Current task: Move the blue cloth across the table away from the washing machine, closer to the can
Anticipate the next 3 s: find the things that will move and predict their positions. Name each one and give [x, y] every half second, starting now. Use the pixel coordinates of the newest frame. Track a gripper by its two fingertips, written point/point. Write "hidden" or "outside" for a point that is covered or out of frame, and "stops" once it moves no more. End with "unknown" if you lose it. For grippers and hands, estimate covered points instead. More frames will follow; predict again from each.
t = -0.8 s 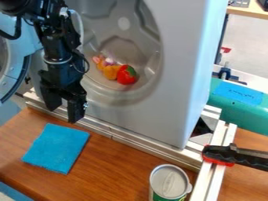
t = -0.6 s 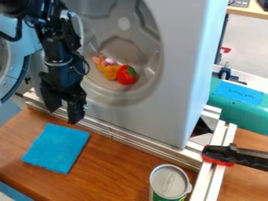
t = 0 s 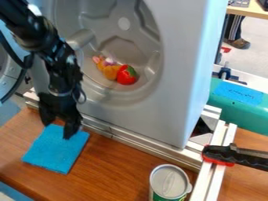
blue cloth: [57, 148] [57, 149] [57, 152] [57, 155] [62, 162] [68, 169] [75, 176]
black robot gripper: [46, 125]/[67, 138] [36, 140]/[56, 154] [36, 147]/[56, 160] [36, 155]/[56, 166] [37, 147]/[58, 157] [38, 135]/[60, 144] [39, 123]/[62, 131]

